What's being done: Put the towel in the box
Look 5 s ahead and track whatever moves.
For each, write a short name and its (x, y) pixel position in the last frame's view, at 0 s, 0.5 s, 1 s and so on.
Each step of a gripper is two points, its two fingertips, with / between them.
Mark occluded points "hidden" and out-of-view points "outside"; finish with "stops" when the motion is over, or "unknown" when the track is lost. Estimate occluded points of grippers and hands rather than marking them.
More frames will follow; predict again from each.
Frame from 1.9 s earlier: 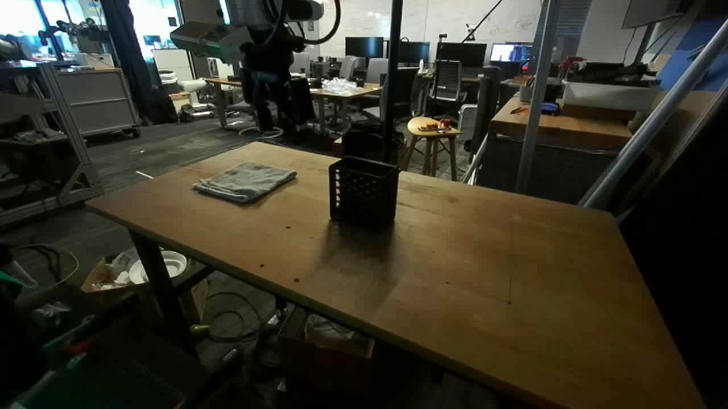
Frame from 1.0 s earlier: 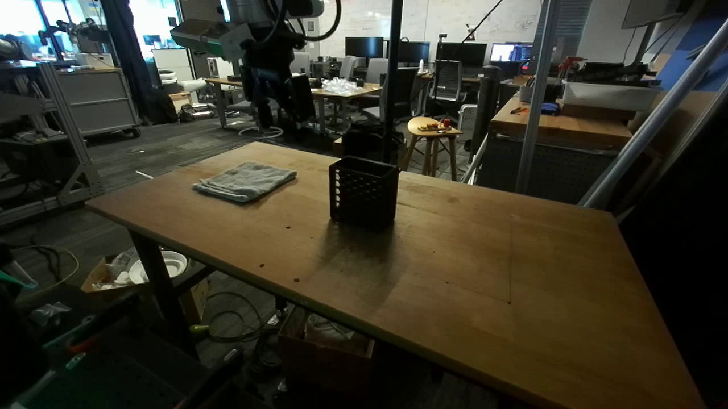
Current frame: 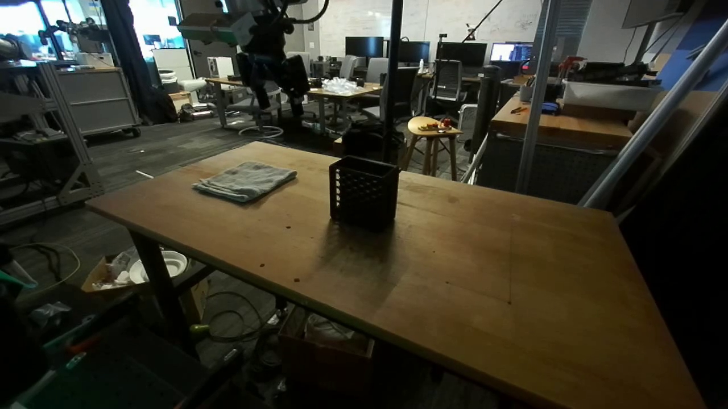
grey towel: (245, 182) (245, 182) (245, 182) (245, 182) (244, 182) (244, 182) (243, 181) (247, 177) (266, 163) (288, 149) (324, 133)
gripper: (299, 117)/(267, 111) (291, 116)/(262, 114) (274, 140)/(248, 136) (268, 157)/(242, 153) (267, 175)/(240, 172) (264, 183)/(238, 180) (257, 183)/(247, 182) (253, 178)/(251, 178) (269, 159)/(267, 159) (294, 144)/(291, 144) (329, 124)/(327, 124)

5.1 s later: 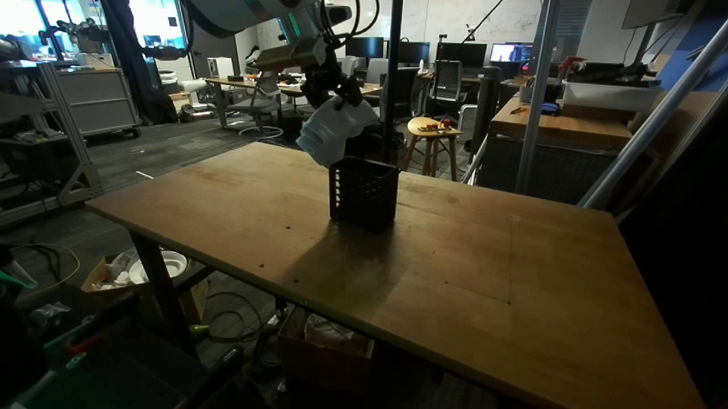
grey towel: (334, 128) (367, 135) (357, 169) stops
gripper: (343, 121)/(341, 122) (377, 134)/(374, 134) (368, 172)/(365, 172) (362, 170)/(359, 170) (360, 169)/(357, 169) (362, 168)/(358, 167) (370, 160)/(355, 159) (371, 140)/(343, 143) (360, 132)/(348, 134) (350, 144)/(347, 145) (360, 150)/(357, 151)

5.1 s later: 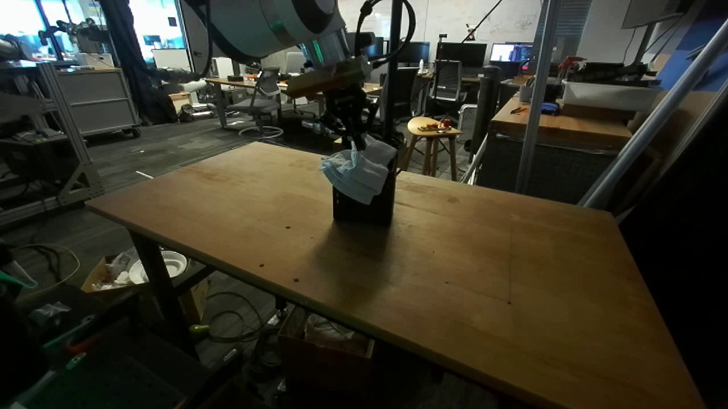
gripper: (365, 150)/(362, 151) (375, 166)/(371, 166) (375, 172)/(372, 173) (363, 188)/(360, 188) (356, 194)/(353, 193) (357, 193)/(354, 193) (367, 168)/(364, 168) (362, 143)/(358, 143) (362, 132)/(352, 134) (371, 145)/(347, 148) (377, 153)/(361, 155)

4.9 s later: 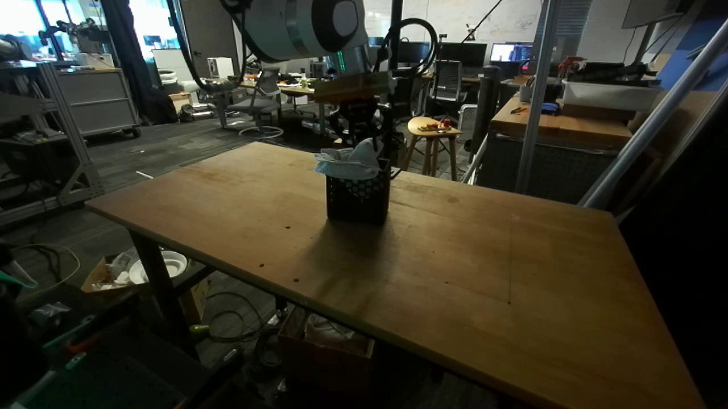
grey towel: (353, 168) (354, 166) (347, 167) (335, 170) (324, 171) (324, 171) (320, 175) (314, 184) (308, 191) stops
black perforated box: (357, 190) (359, 189) (353, 190) (342, 193) (331, 195) (331, 196) (329, 197) (322, 199) (315, 199) (311, 196) (313, 194)
gripper: (377, 152)/(359, 154) (372, 154)/(369, 155) (369, 156)/(365, 156) (350, 158)/(346, 158) (341, 158)/(337, 158) (340, 154)/(336, 155) (332, 164)/(328, 165) (328, 176)/(324, 176) (315, 205)/(310, 204) (312, 204)/(308, 204) (324, 195)/(312, 194)

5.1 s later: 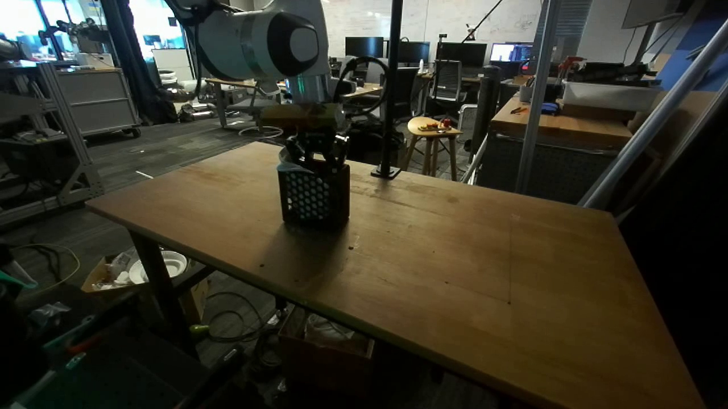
gripper: (332, 185)/(314, 185) (341, 150)/(323, 151) (327, 135)/(308, 139) (289, 129)/(269, 136) (285, 139)/(265, 146) (292, 144)/(272, 151) (299, 150)/(279, 156) (298, 160)/(280, 164) (292, 164)/(289, 165) (293, 163)/(290, 164) (298, 160)/(294, 161)

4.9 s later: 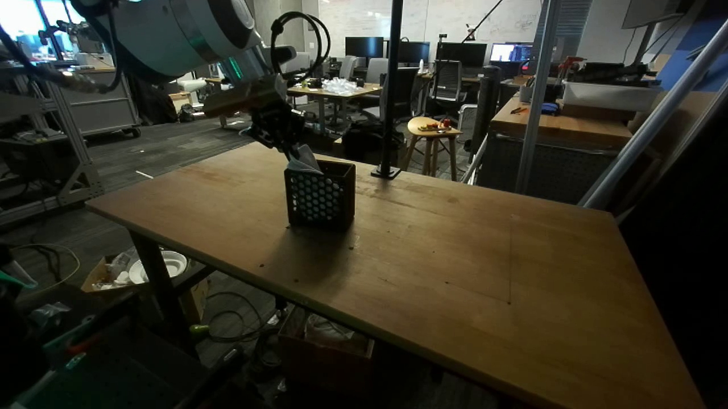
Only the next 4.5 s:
grey towel: (314, 186) (318, 188) (321, 194) (321, 201) stops
gripper: (297, 160)/(293, 161) (306, 163)/(302, 163) (320, 169)/(315, 170) (326, 194)/(322, 194) (328, 202)/(324, 202) (331, 201)/(320, 201) (340, 181)/(314, 181) (343, 150)/(322, 153) (336, 135)/(334, 136) (332, 142)/(327, 143)

